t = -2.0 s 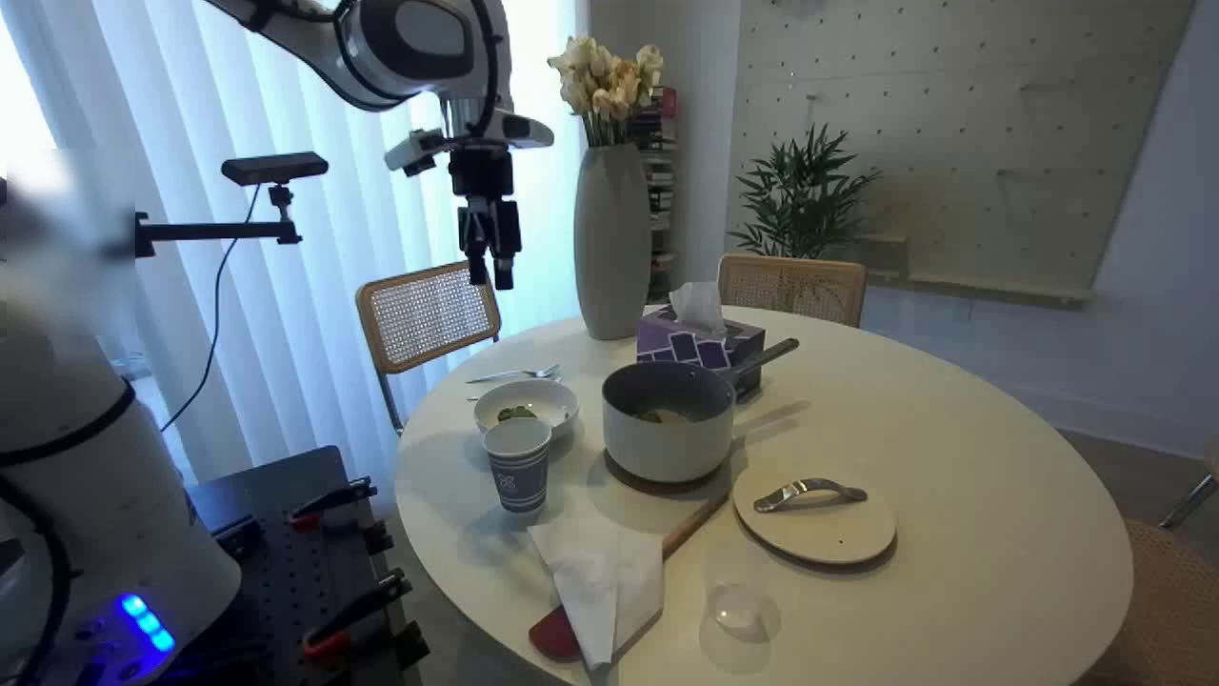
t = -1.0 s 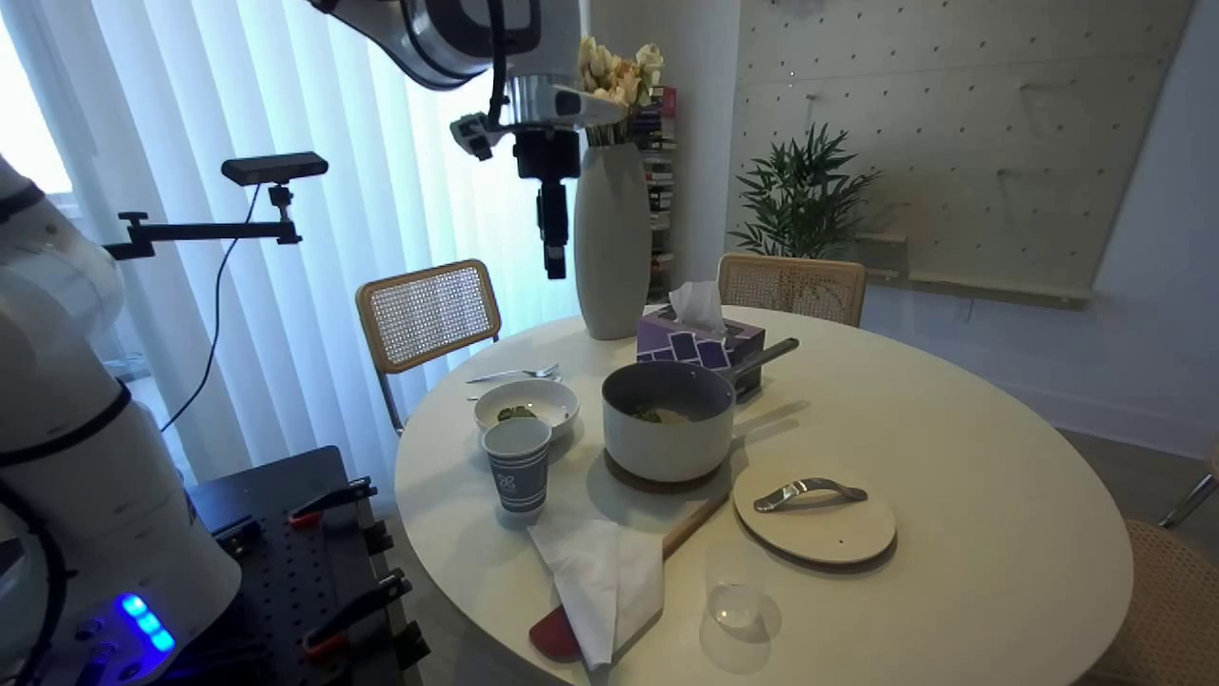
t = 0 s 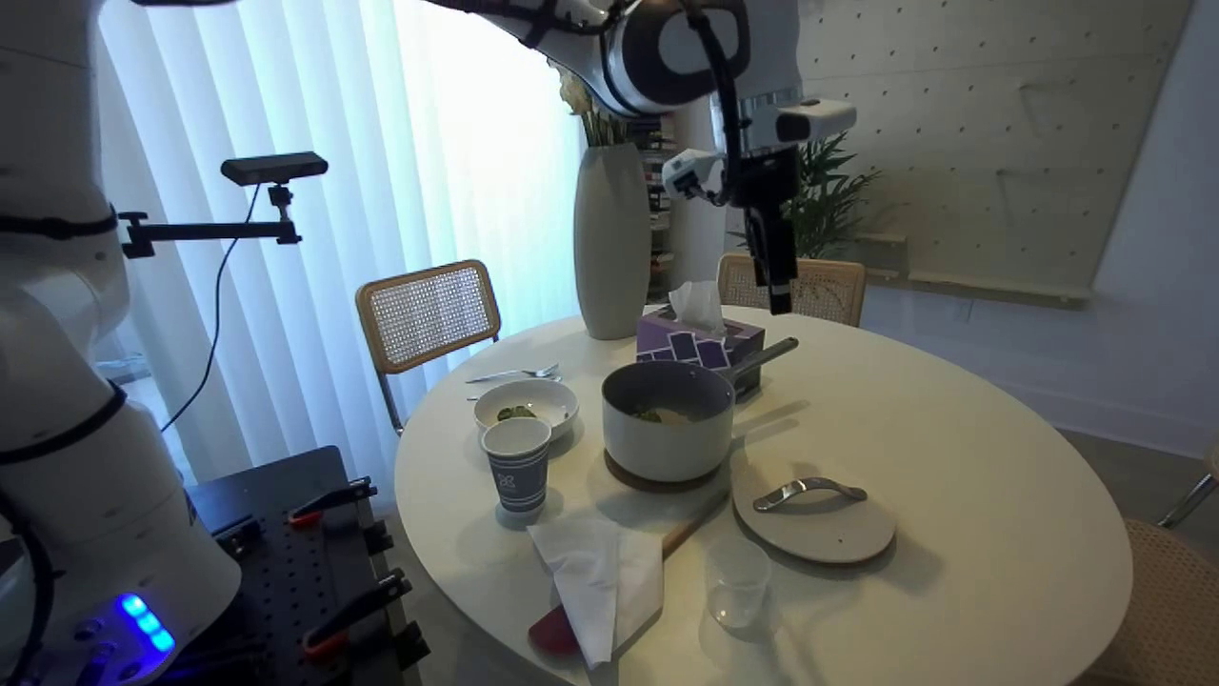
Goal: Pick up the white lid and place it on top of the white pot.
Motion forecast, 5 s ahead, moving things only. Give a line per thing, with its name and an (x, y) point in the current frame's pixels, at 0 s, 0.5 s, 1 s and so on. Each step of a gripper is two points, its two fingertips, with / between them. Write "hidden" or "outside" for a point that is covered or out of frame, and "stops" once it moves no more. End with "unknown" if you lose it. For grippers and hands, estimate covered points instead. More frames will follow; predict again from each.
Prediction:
gripper: (783, 311)/(766, 285) (849, 371)/(821, 334) (873, 424)/(838, 382) (848, 446)/(816, 404) (830, 472)/(800, 429) (824, 495)/(793, 451) (820, 509)/(788, 465) (820, 513)/(789, 469) (828, 513)/(801, 480) (818, 504)/(809, 493) (820, 504)/(811, 493)

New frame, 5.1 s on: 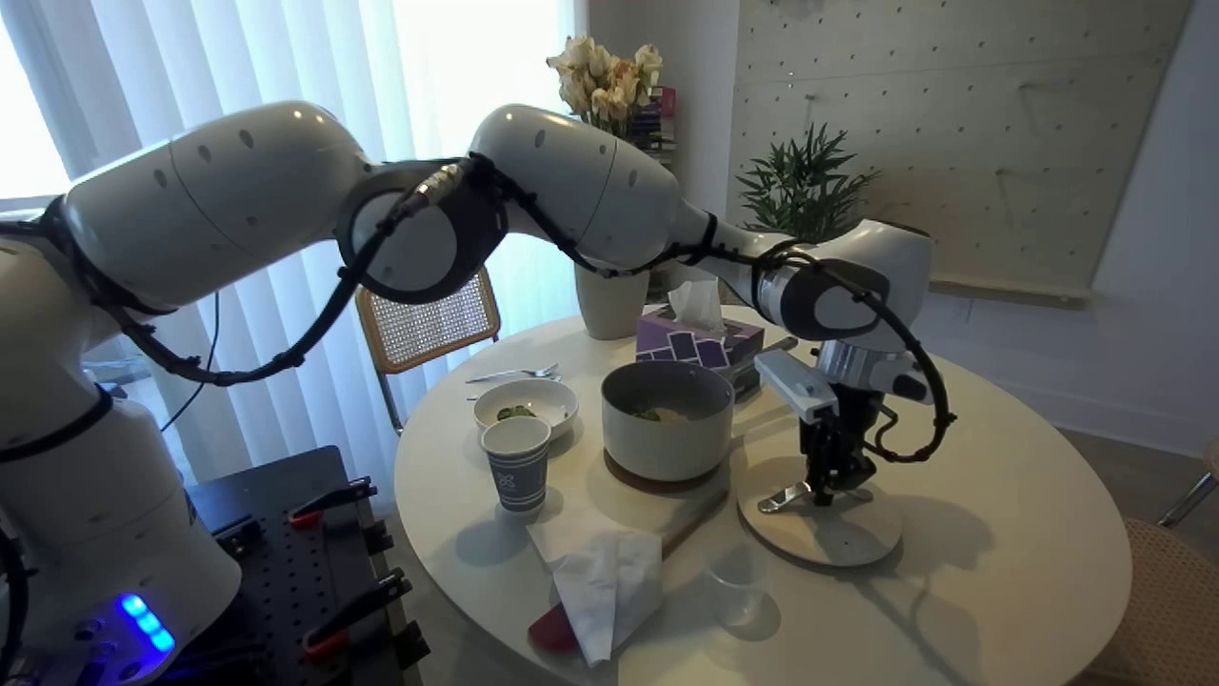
white lid with metal handle: (821, 513) (846, 484) (849, 435) (823, 388) (793, 355) (766, 327) (739, 304) (710, 292) (704, 303) (702, 325) (682, 348)
gripper: (821, 504)/(812, 492) (848, 478)/(838, 467) (858, 427)/(849, 418) (823, 382)/(816, 375) (795, 346)/(791, 341) (766, 319)/(765, 314) (745, 299)/(744, 295) (715, 288)/(713, 284) (705, 296)/(704, 292) (705, 318)/(705, 313) (683, 343)/(684, 338)

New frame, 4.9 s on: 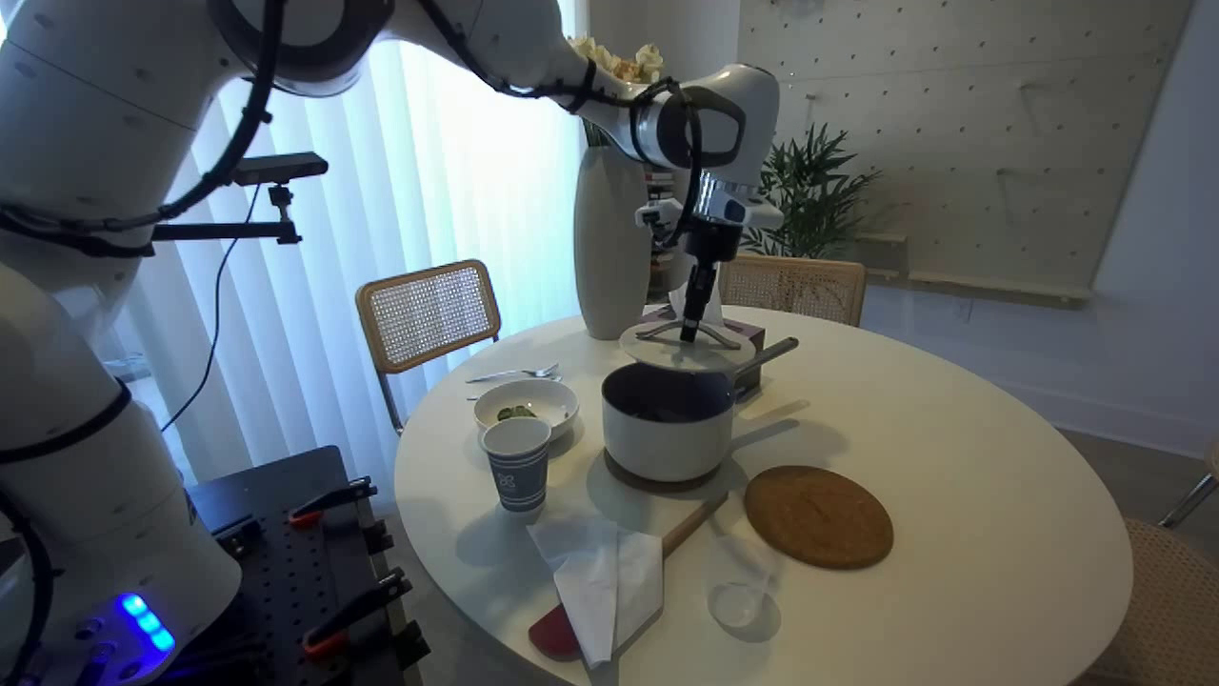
white lid with metal handle: (688, 345) (645, 370) (622, 392) (633, 392) (648, 389) (664, 386) (680, 383) (675, 384) stops
gripper: (688, 340)/(689, 335) (644, 363)/(646, 357) (619, 389)/(623, 382) (623, 384)/(628, 377) (640, 378)/(644, 371) (661, 381)/(666, 374) (680, 377)/(684, 370) (677, 377)/(681, 370) (673, 380)/(677, 373) stops

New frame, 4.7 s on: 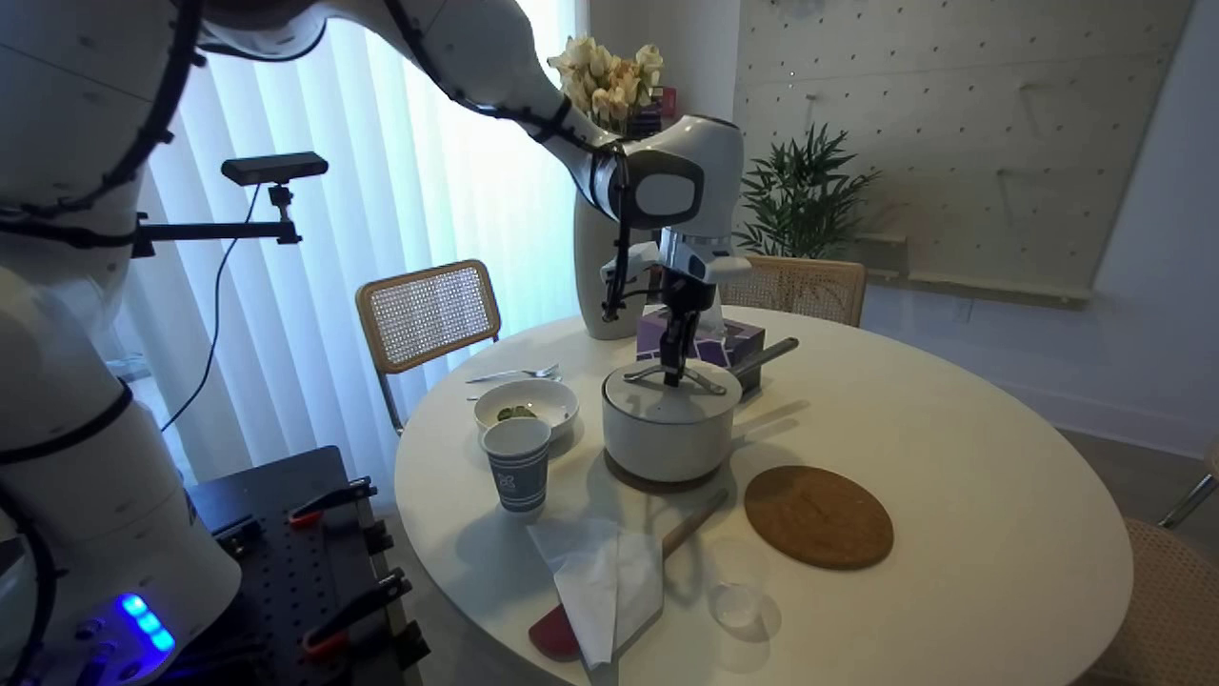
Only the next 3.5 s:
gripper: (673, 384)/(676, 377) (668, 385)/(671, 378) (667, 384)/(670, 377) (668, 384)/(671, 377) (668, 384)/(671, 377) (669, 385)/(678, 365) (667, 361)/(680, 343) (650, 269)/(678, 276)

